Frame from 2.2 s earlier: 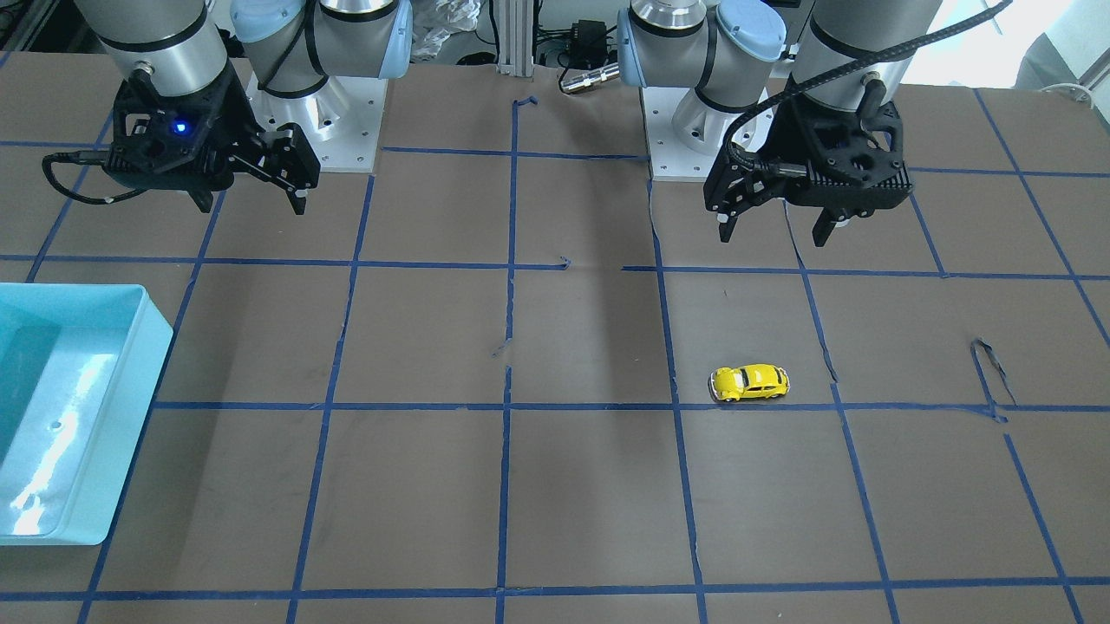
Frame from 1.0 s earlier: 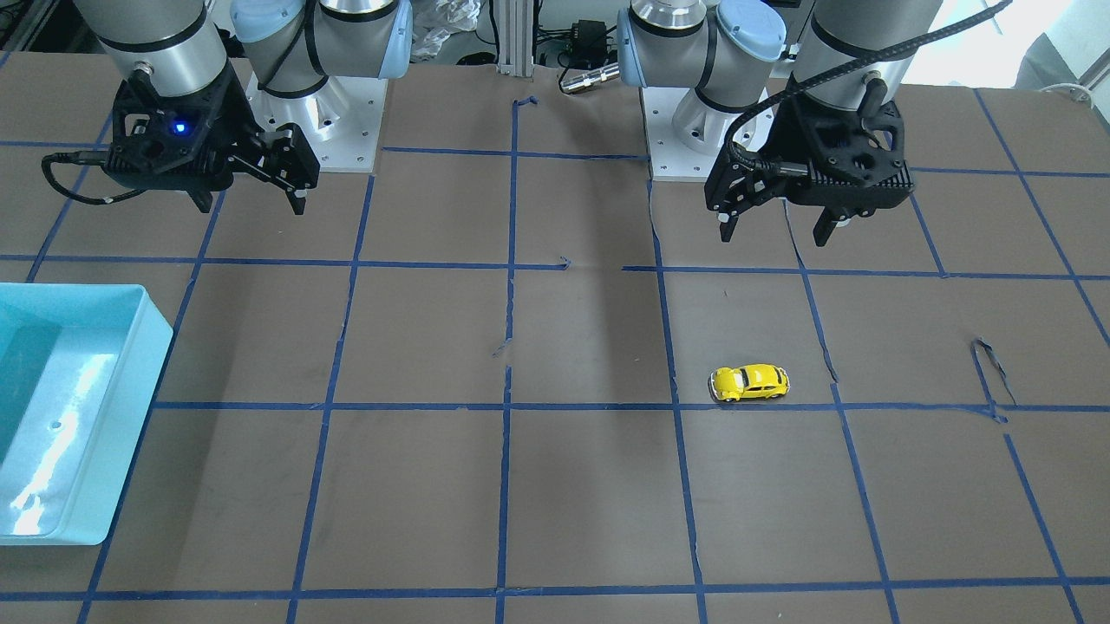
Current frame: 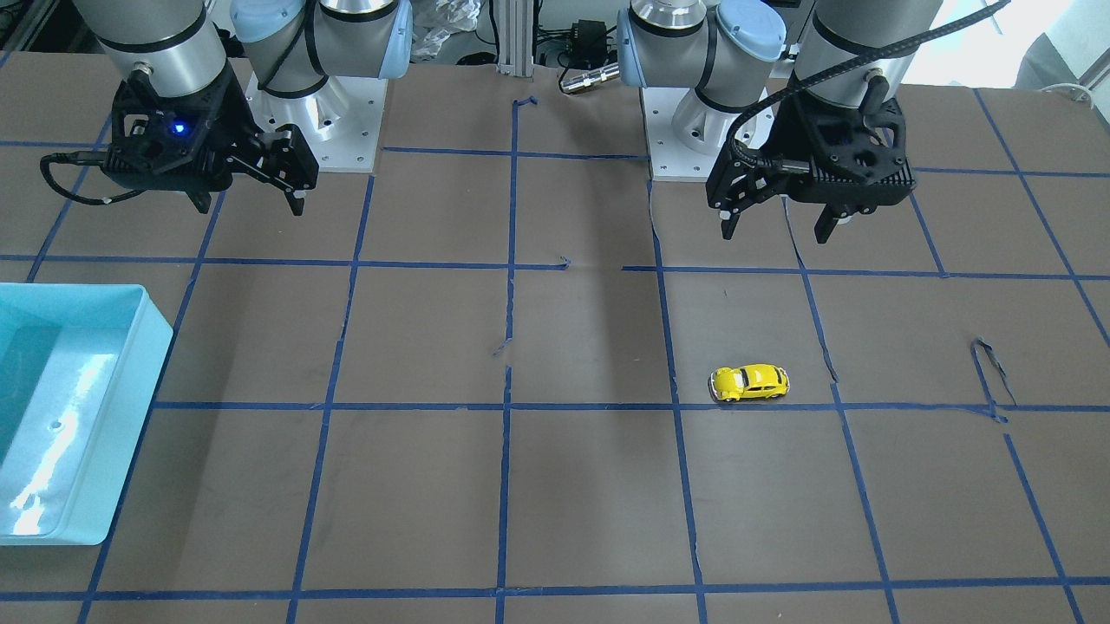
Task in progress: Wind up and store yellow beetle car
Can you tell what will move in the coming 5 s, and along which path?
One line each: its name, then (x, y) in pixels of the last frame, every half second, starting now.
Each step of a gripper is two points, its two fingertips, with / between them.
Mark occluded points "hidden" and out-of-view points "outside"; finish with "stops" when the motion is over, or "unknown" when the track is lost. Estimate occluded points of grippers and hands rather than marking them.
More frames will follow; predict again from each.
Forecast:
yellow beetle toy car: (749, 383) (749, 383) (749, 383) (749, 383) (749, 383) (749, 383) (749, 383) (749, 383) (749, 383) (758, 383) (777, 383)
robot's left gripper: (813, 238)/(728, 235) (815, 242)/(730, 239) (817, 257)/(731, 245) (793, 312)/(724, 268) (776, 375)/(734, 317) (763, 404)/(744, 344) (756, 400)/(741, 347) (753, 396)/(740, 348) (754, 400)/(741, 356) (751, 397)/(742, 363) (768, 394)/(760, 368)

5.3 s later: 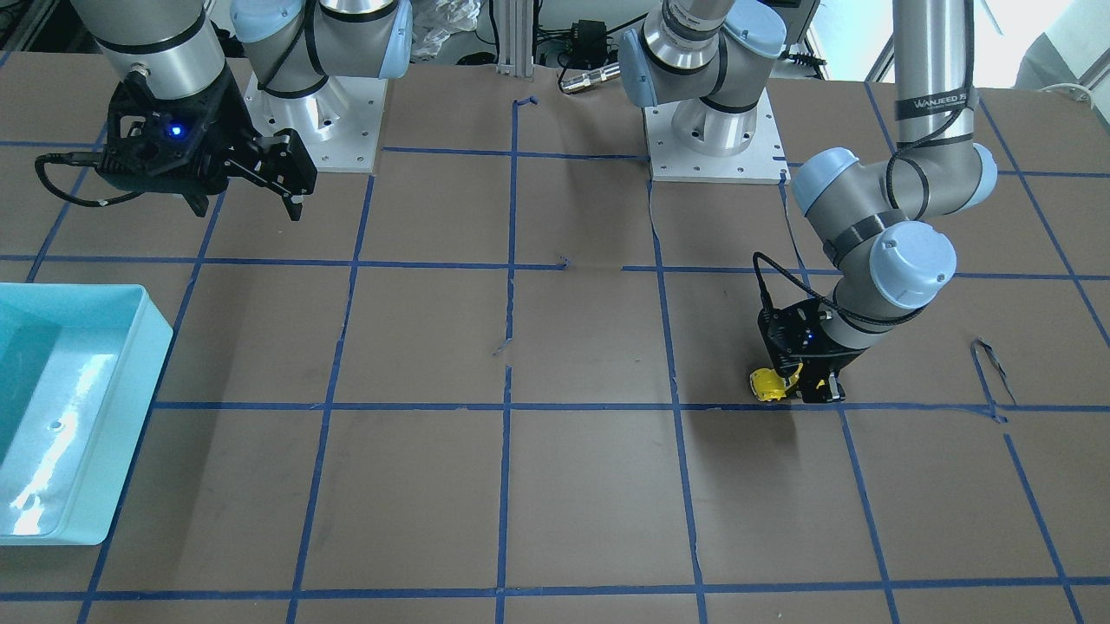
yellow beetle toy car: (789, 383) (804, 383) (806, 385) (669, 403) (532, 421) (426, 435) (380, 442) (354, 445) stops
robot's left gripper: (790, 393)/(781, 367) (813, 391)/(803, 365) (822, 394)/(812, 365) (832, 405)/(812, 351) (839, 411)/(814, 356) (827, 418)/(782, 359) (800, 371)/(729, 320) (794, 293)/(705, 269) (800, 261)/(710, 251) (814, 254)/(728, 254) (819, 254)/(734, 255)
robot's right gripper: (294, 214)/(209, 210) (294, 214)/(209, 211) (294, 214)/(209, 210) (294, 214)/(209, 210) (294, 214)/(209, 210) (294, 216)/(209, 212) (295, 224)/(211, 226) (293, 267)/(213, 302) (295, 335)/(246, 395) (322, 372)/(307, 438) (351, 398)/(356, 460)

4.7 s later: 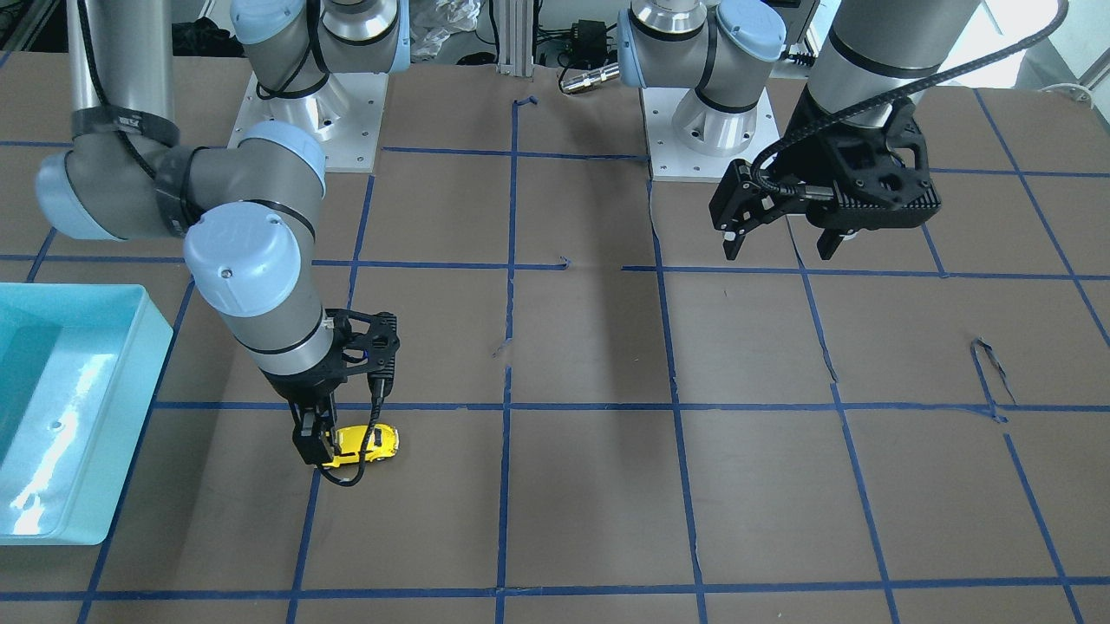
yellow beetle toy car: (354, 445) (354, 445) (354, 445) (324, 446) (287, 448) (250, 449) (167, 429) (71, 403) (19, 391) (48, 402) (51, 407)
robot's right gripper: (339, 381)/(332, 446) (353, 403)/(360, 465) (356, 408)/(363, 468) (355, 413)/(361, 463) (347, 427)/(350, 457) (285, 431)/(283, 465) (124, 383)/(108, 422) (8, 351)/outside (24, 374)/(9, 408) (55, 383)/(41, 414) (61, 385)/(46, 417)

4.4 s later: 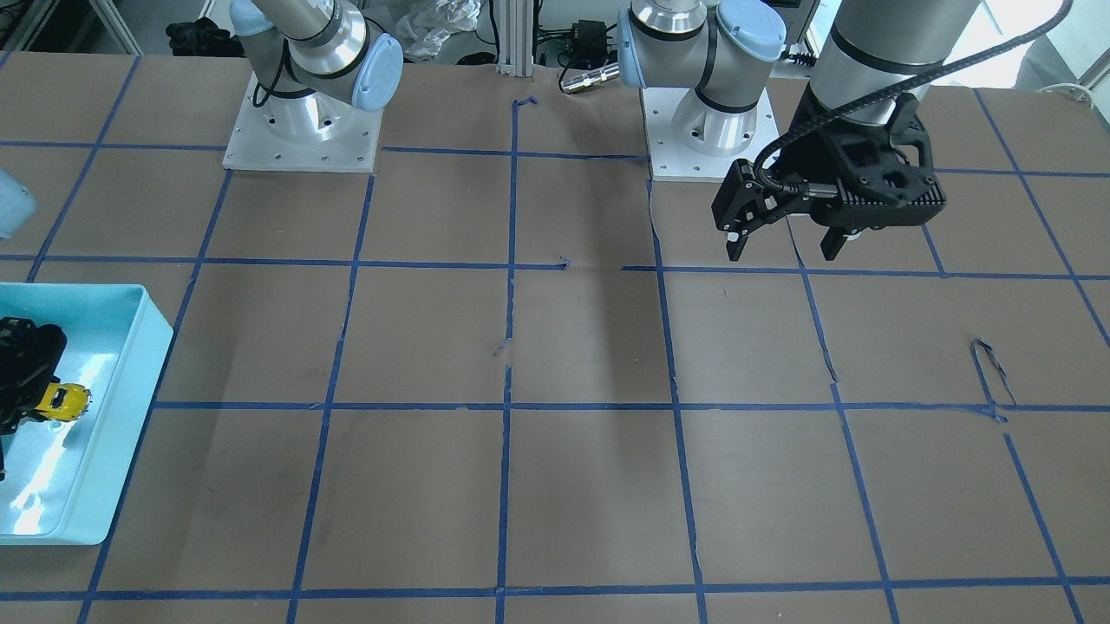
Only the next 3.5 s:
robot's right gripper: (51, 383)/(37, 415) (61, 385)/(47, 416) (41, 373)/(4, 436) outside (33, 257)/outside (136, 249)/(49, 247) (246, 229)/(156, 233) (294, 209)/(206, 218)

